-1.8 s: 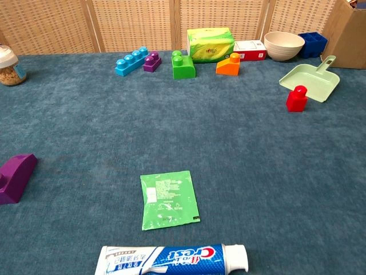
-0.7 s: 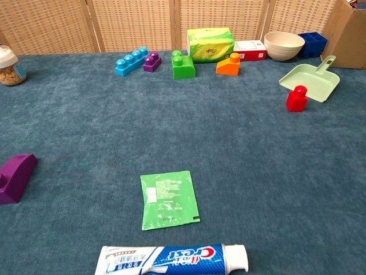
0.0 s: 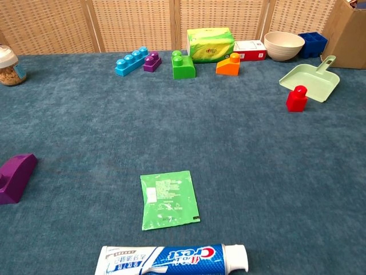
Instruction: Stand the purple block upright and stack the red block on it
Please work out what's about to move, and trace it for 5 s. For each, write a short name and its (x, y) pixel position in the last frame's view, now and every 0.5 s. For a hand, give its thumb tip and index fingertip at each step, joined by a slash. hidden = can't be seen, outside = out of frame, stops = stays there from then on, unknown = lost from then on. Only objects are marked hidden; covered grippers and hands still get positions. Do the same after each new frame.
purple sloped block: (14, 179) (14, 179) (19, 179) (23, 179) (22, 172) (54, 141) (123, 131) (183, 136) (217, 143) (223, 151) (222, 151)
left robot hand: outside (0, 183)/(16, 144) (5, 187)/(30, 156) (8, 189)/(38, 166) (6, 182)/(31, 162) (41, 149)/(63, 131) (111, 138)/(132, 122) (173, 144)/(193, 130) (208, 147)/(235, 132) (213, 137)/(262, 115) (154, 99)/(205, 66)

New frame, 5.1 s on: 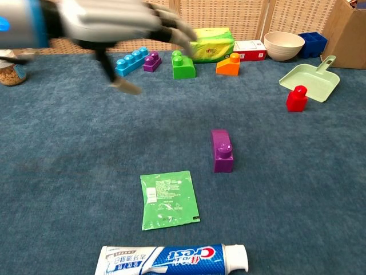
left robot hand: (139, 92)/(190, 56) (0, 86)/(17, 48) outside outside outside outside outside outside outside outside outside
right robot hand: outside outside (328, 100)/(309, 54) (308, 90)/(298, 60) (291, 91)/(284, 66) (291, 98)/(285, 73) (295, 103)/(288, 81) (297, 106)/(289, 87) (299, 107)/(290, 90) (300, 108)/(292, 93) (299, 108)/(291, 94)

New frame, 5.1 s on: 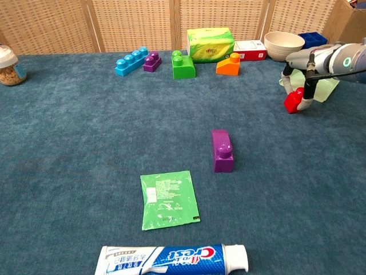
red block: (295, 101) (287, 96) (274, 96) (259, 104) (244, 117) (231, 124) (232, 131) (236, 137) (231, 139) (230, 142) (230, 148)
right robot hand: (299, 108)/(290, 94) (291, 105)/(281, 89) (279, 106)/(267, 88) (266, 116)/(250, 96) (253, 129)/(234, 109) (241, 136)/(220, 118) (242, 141)/(221, 125) (248, 146)/(225, 131) (242, 147)/(220, 133) (241, 150)/(219, 137) (241, 156)/(218, 144)

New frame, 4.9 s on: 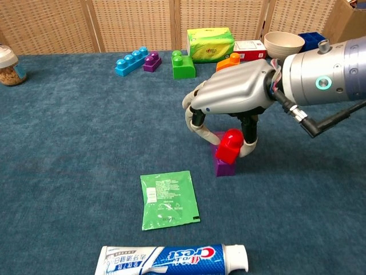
right robot hand: (241, 155)/(218, 143) (241, 160)/(217, 148) (242, 158)/(219, 146) (238, 163)/(217, 144) (235, 149)/(212, 121) (252, 109)/(228, 73) outside outside outside outside outside

